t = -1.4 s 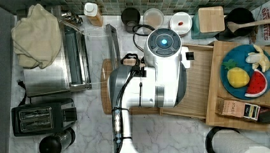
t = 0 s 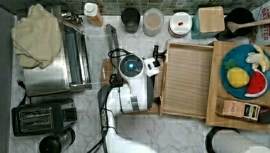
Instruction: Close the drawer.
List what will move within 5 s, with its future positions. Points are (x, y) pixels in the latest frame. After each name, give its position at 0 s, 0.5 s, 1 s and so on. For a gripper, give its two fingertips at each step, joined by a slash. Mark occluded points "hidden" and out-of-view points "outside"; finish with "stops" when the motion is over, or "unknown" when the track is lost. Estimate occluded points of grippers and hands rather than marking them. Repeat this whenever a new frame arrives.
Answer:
wooden drawer with black handle: (186, 80) (186, 80) (186, 80) (186, 80) (189, 80) (199, 81) (216, 82) (230, 84) stops
gripper: (142, 80)/(139, 78) (142, 83)/(139, 82) (148, 77)/(144, 76) (152, 76)/(149, 75) (154, 74)/(151, 74) (164, 75)/(160, 76) (189, 78)/(185, 78) (198, 79)/(195, 79) stops

